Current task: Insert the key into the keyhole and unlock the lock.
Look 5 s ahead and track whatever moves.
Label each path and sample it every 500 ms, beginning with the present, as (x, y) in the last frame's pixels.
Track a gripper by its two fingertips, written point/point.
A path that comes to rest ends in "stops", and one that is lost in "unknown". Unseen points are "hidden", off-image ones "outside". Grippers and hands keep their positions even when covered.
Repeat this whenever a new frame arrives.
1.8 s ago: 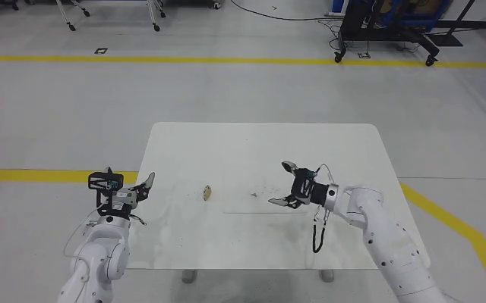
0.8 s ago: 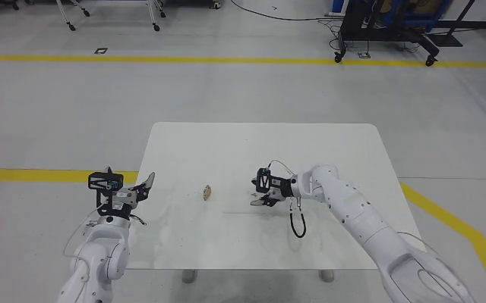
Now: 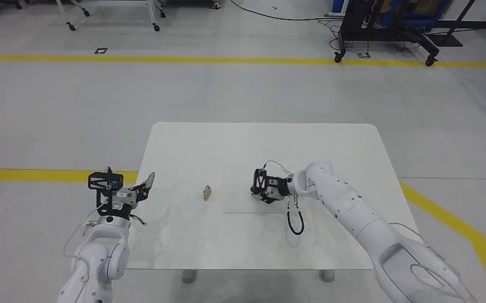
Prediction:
small silver key: (254, 195) (253, 194) (253, 192) (253, 179) (255, 166) (259, 159) (260, 158) (256, 162) (251, 166) (250, 166) (246, 168)
robot's left gripper: (109, 169)/(158, 175) (109, 169)/(158, 175) (109, 169)/(158, 175) (109, 169)/(158, 175) (109, 169)/(158, 175) (109, 169)/(158, 175) (127, 158)/(170, 163) (211, 174)/(208, 171) (213, 174)/(215, 174) (233, 163)/(229, 161) (240, 165)/(240, 164)
robot's right gripper: (252, 197)/(252, 191) (251, 196)/(251, 196) (251, 191)/(251, 191) (247, 179)/(247, 179) (251, 170)/(251, 169) (263, 152)/(263, 152) (263, 152)/(263, 152) (263, 152)/(263, 152) (258, 155)/(258, 155) (249, 159)/(249, 159) (247, 161)/(247, 160)

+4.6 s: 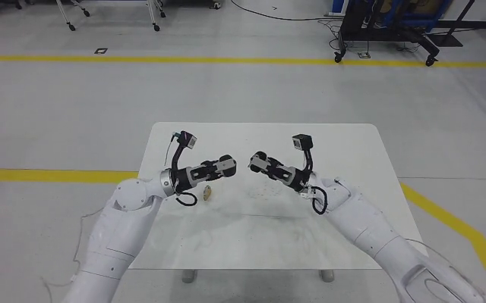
small silver key: (250, 166) (245, 168) (246, 168) (245, 166) (245, 164) (244, 163) stops
robot's left gripper: (235, 163)/(233, 161) (240, 166)/(241, 164) (245, 166)/(245, 166) (242, 166)/(243, 164) (247, 167)/(249, 167) (244, 164)/(244, 164) (238, 161)/(238, 161) (241, 164)/(242, 163) (243, 163)/(243, 163) (239, 158)/(239, 158) (236, 158)/(237, 157)
robot's right gripper: (251, 159)/(251, 159) (245, 162)/(245, 162) (244, 162)/(244, 162) (246, 159)/(245, 159) (243, 159)/(243, 159) (243, 158)/(243, 158) (242, 157)/(242, 157) stops

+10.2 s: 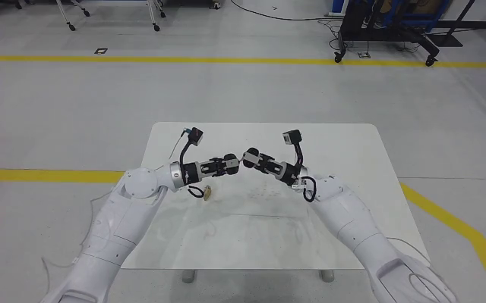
small silver key: (241, 159) (239, 159) (237, 159) (236, 158) (236, 158) (236, 157) (236, 169) (237, 169) (255, 161) (282, 148) (287, 145)
robot's left gripper: (240, 161)/(240, 161) (235, 155)/(235, 155) (229, 157)/(234, 151) (233, 157)/(237, 153) (237, 155)/(237, 155) (233, 154)/(234, 154) (235, 166)/(235, 166) (239, 167)/(239, 166) (227, 153)/(230, 151) (183, 169)/(198, 168) (184, 184)/(214, 194)
robot's right gripper: (243, 155)/(243, 155) (242, 159)/(242, 159) (240, 160)/(240, 160) (238, 161)/(238, 161) (239, 160)/(239, 160) (246, 160)/(241, 160) (243, 171)/(241, 171) (240, 169)/(240, 169) (253, 160)/(253, 160) (290, 147)/(290, 147) (290, 147)/(290, 147)

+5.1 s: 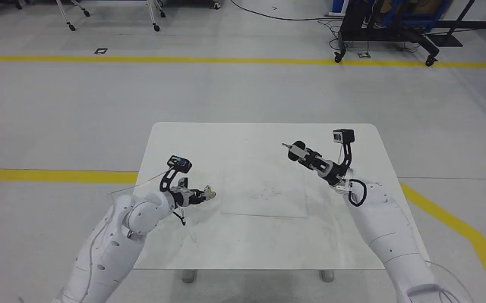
brass padlock: (207, 192) (207, 193) (208, 193) (210, 190) (211, 168) (210, 157) (208, 162) (205, 176) (206, 178) (209, 180) (211, 183)
robot's left gripper: (187, 184)/(217, 195) (201, 188)/(213, 192) (206, 188)/(209, 190) (204, 190)/(205, 190) (206, 159)/(206, 159) (202, 149)/(202, 149) (204, 161)/(204, 161) (204, 170)/(205, 170) (206, 172)/(206, 172) (207, 175)/(208, 175) (210, 180)/(211, 180)

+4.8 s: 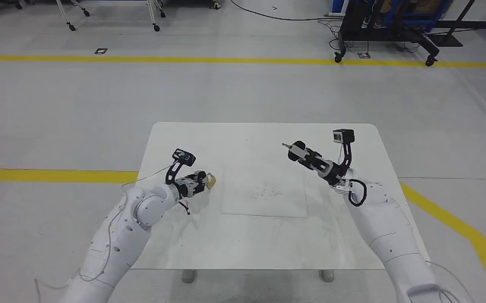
brass padlock: (210, 181) (212, 184) (213, 184) (214, 181) (211, 168) (202, 149) (204, 160) (206, 172) (207, 177) stops
robot's left gripper: (208, 178)/(209, 178) (210, 180)/(212, 181) (211, 180)/(216, 183) (215, 182)/(215, 182) (215, 163)/(216, 163) (196, 144)/(196, 144) (204, 167)/(205, 168) (206, 173)/(206, 173) (202, 171)/(210, 176) (202, 171)/(213, 178) (208, 174)/(208, 174)

